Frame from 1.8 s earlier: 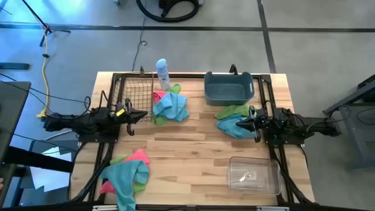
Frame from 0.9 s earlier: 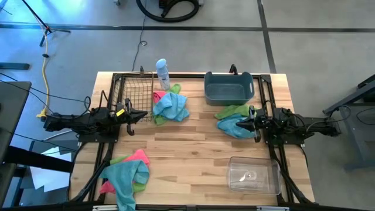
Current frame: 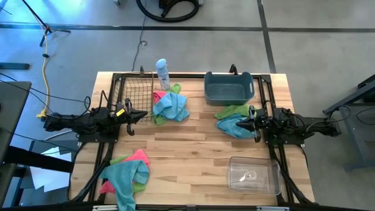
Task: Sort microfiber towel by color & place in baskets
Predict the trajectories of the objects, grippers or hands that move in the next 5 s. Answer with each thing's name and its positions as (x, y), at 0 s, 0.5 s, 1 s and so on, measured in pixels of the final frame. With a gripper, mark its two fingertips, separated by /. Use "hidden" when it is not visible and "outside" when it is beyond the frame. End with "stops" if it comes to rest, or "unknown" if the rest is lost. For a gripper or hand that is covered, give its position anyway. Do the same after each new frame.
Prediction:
robot's right gripper: (236, 124)/(236, 124) (236, 124)/(236, 124) (236, 124)/(236, 124) (236, 124)/(236, 124) (236, 124)/(236, 124) (237, 123)/(237, 123) (244, 102)/(244, 102) (258, 90)/(258, 90) (283, 72)/(283, 72) (259, 68)/(260, 67) (247, 76)/(255, 65)

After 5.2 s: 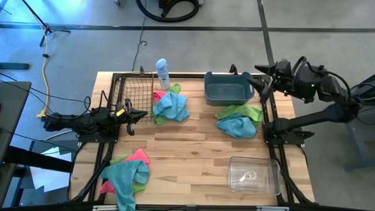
blue microfiber towel: (237, 126) (237, 126) (237, 126) (237, 126) (237, 126) (237, 126) (237, 126) (237, 127) (230, 120) (222, 114) (217, 92)
robot's right gripper: (246, 80)/(253, 69) (245, 103)/(252, 97) (244, 111)/(254, 104) (244, 111)/(255, 105) (237, 125)/(248, 121) (238, 128)/(249, 124) (236, 129)/(247, 125) (240, 127)/(241, 127) (236, 121)/(237, 121) (228, 112)/(228, 112) (225, 86)/(225, 86)

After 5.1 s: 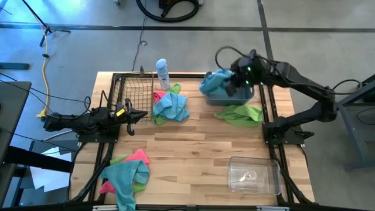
blue microfiber towel: (217, 83) (222, 73) (236, 76) (231, 86) (226, 91) stops
robot's right gripper: (225, 80)/(225, 80) (227, 70)/(227, 70) (240, 71)/(240, 71) (235, 82)/(235, 82) (230, 88)/(230, 88) (228, 88)/(231, 88) (225, 89)/(233, 87) (217, 67)/(226, 65) (210, 85)/(216, 78) (219, 100)/(223, 93) (218, 118)/(219, 109)

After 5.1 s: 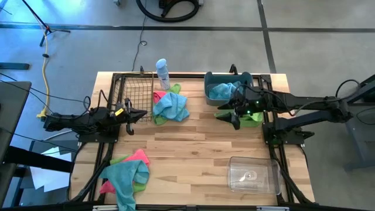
blue microfiber towel: (171, 107) (171, 107) (171, 107) (171, 107) (171, 107) (171, 107) (171, 107) (171, 107) (174, 104) (183, 91) (192, 84)
robot's left gripper: (147, 112)/(147, 112) (136, 102)/(136, 102) (141, 93)/(142, 94) (156, 79)/(158, 83) (167, 87)/(172, 94) (169, 92)/(175, 99) (168, 95)/(174, 101) (171, 98)/(172, 100) (174, 92)/(174, 92) (183, 77)/(183, 77) (189, 68)/(189, 68)
robot's right gripper: (216, 118)/(218, 109) (214, 113)/(215, 105) (214, 113)/(214, 104) (215, 113)/(216, 104) (221, 113)/(221, 104) (221, 113)/(221, 104) (221, 113)/(221, 104) (221, 113)/(221, 104) (221, 113)/(221, 104) (220, 109)/(220, 99) (220, 105)/(220, 94)

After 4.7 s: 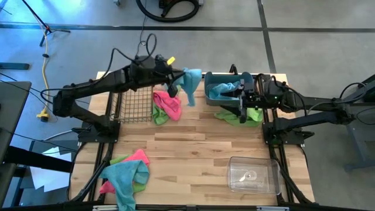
blue microfiber towel: (187, 84) (194, 86) (196, 93) (193, 90) (197, 94) (195, 95) (200, 95) (211, 91) (233, 90) (236, 91) (230, 71)
robot's left gripper: (185, 71)/(185, 71) (191, 71)/(191, 71) (193, 76)/(193, 76) (193, 77)/(193, 77) (196, 80)/(196, 80) (196, 81)/(196, 81) (195, 78)/(196, 83) (179, 80)/(180, 89) (168, 82)/(170, 90) (167, 82)/(169, 90) (167, 79)/(169, 87)
robot's right gripper: (220, 105)/(220, 95) (220, 104)/(220, 93) (209, 96)/(212, 84) (199, 95)/(202, 83) (197, 91)/(201, 79) (197, 89)/(198, 84) (199, 87)/(199, 87) (215, 84)/(215, 84) (237, 82)/(237, 82) (241, 81)/(241, 81) (234, 60)/(234, 60)

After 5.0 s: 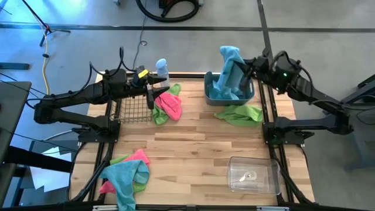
blue microfiber towel: (230, 71) (231, 64) (230, 77) (229, 81) (227, 85) (226, 88) stops
robot's right gripper: (234, 60)/(234, 60) (235, 51)/(235, 51) (234, 62)/(234, 62) (228, 76)/(228, 76) (224, 90)/(224, 90) (224, 94)/(224, 94) (223, 94)/(227, 93) (222, 91)/(229, 90) (226, 82)/(232, 81) (223, 65)/(228, 65) (210, 80)/(210, 76)

